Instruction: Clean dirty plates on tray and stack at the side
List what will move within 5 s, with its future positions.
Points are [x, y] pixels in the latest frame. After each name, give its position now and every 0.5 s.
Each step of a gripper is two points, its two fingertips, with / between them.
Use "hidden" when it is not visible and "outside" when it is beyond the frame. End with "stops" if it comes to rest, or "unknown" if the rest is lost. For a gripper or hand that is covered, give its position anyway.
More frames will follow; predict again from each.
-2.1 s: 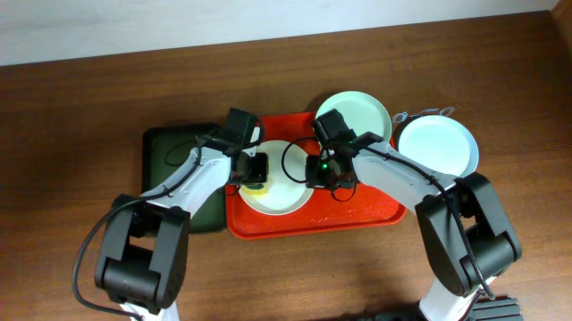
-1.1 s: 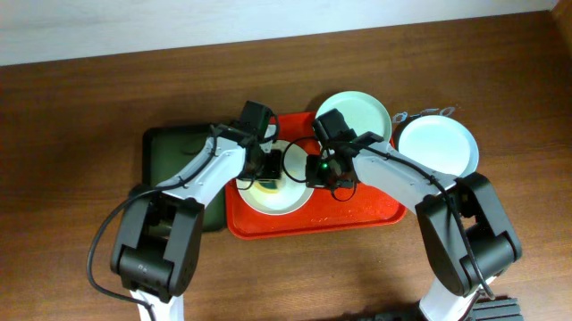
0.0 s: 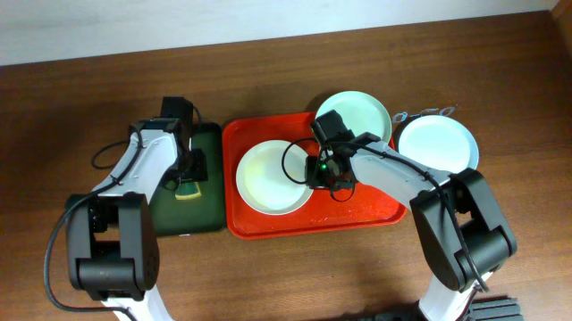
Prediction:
white plate: [275, 177] [277, 166] [304, 152] [433, 135] [319, 149] [240, 143] [196, 135] [179, 138] [251, 130] [434, 118] [441, 152]
robot's left gripper: [170, 180]/[198, 177] [150, 148]/[195, 141] [150, 148]/[195, 141] [150, 148]/[195, 141] [150, 148]/[195, 141] [53, 146]/[99, 117] [38, 149]/[84, 118] stops
robot's right gripper: [310, 183]/[316, 183] [310, 182]/[310, 182] [345, 151]/[345, 152] [464, 162]/[464, 163] [358, 156]/[358, 156] [278, 142]/[278, 142] [235, 128]/[235, 128] [202, 122]/[202, 122] [271, 115]/[271, 115] [489, 146]/[490, 146] [457, 156]/[474, 170]

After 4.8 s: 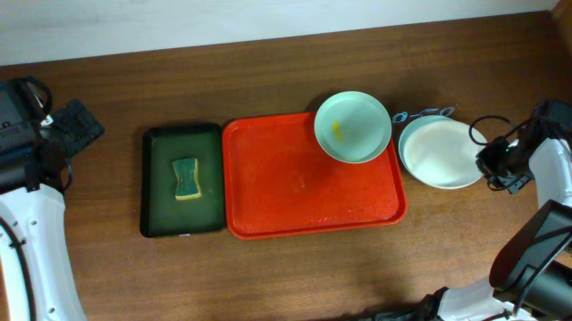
green and yellow sponge: [187, 178] [187, 178] [187, 178] [187, 178] [187, 178] [190, 175] [193, 172] [200, 169] [228, 169] [254, 176] [258, 177]
pale green plate: [353, 127] [353, 127] [353, 127] [323, 143] [286, 179] [285, 179] [284, 179] [282, 179] [275, 180] stops
robot's left gripper: [39, 149]/[84, 118] [39, 149]/[84, 118] [39, 150]/[84, 118] [39, 149]/[84, 118] [47, 149]/[92, 119] [171, 184]/[199, 179] [190, 181]/[190, 181] [203, 165]/[203, 165] [207, 168]/[207, 168] [263, 180]/[263, 180] [265, 168]/[265, 168]
robot's right gripper: [481, 169]/[487, 176] [396, 93]/[418, 92] [381, 113]/[389, 112] [362, 133]/[362, 133] [323, 172]/[323, 172] [317, 170]/[324, 170] [318, 169]/[322, 169] [317, 176]/[317, 176] [310, 177]/[310, 177] stops

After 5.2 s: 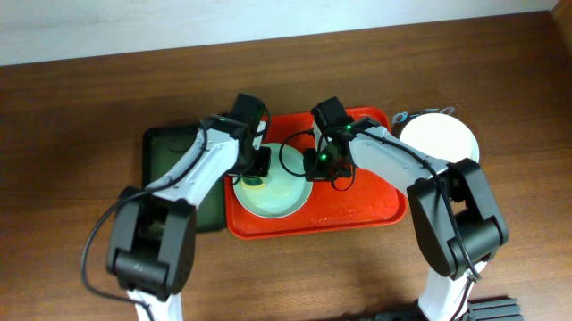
green and yellow sponge: [254, 175] [263, 177] [237, 179] [211, 181] [185, 184] [183, 184] stops
pale green plate: [273, 180] [273, 180] [273, 180] [273, 180] [273, 180] [273, 180] [273, 179] [273, 178] [246, 160] [218, 141] [199, 125]
robot's left gripper: [256, 172]/[256, 172] [264, 178]/[264, 178] [272, 184]/[272, 184] [194, 171]/[194, 171] [185, 182]/[185, 182] [164, 184]/[193, 182] [113, 167]/[156, 149] stops
robot's right gripper: [310, 177]/[310, 177] [309, 176]/[310, 176] [310, 176]/[310, 176] [309, 176]/[310, 176] [309, 176]/[310, 176] [301, 176]/[317, 176] [309, 175]/[316, 175] [307, 170]/[314, 170] [321, 164]/[321, 164] [270, 147]/[270, 147] [226, 109]/[226, 108]

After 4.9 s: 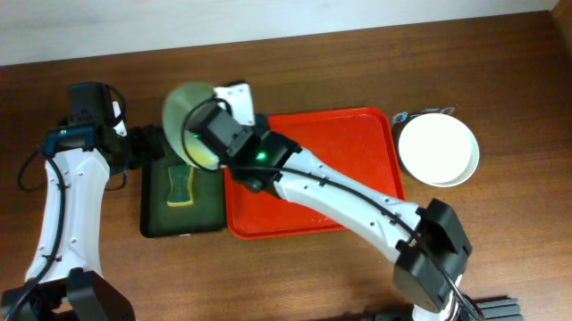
pale green plate: [196, 126] [213, 124] [231, 122] [307, 123] [440, 130] [440, 148] stops
robot's right gripper: [239, 120]/[239, 120] [209, 99]/[209, 99] [235, 102]/[235, 102] [342, 112]/[342, 112] [503, 157]/[503, 158] [466, 155]/[488, 169] [416, 144]/[454, 155] [383, 132]/[427, 130] [438, 228]/[507, 185] [394, 192]/[456, 167] [371, 198]/[415, 178]

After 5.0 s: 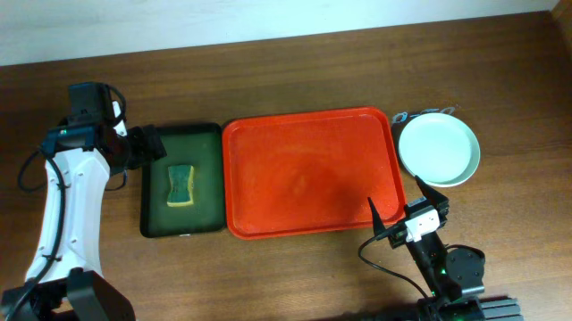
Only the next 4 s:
robot's left gripper: [114, 167]/[157, 149] [114, 167]/[157, 149] [32, 174]/[95, 146] [67, 319]/[128, 291] [90, 210]/[149, 206] [114, 226]/[159, 209] stops

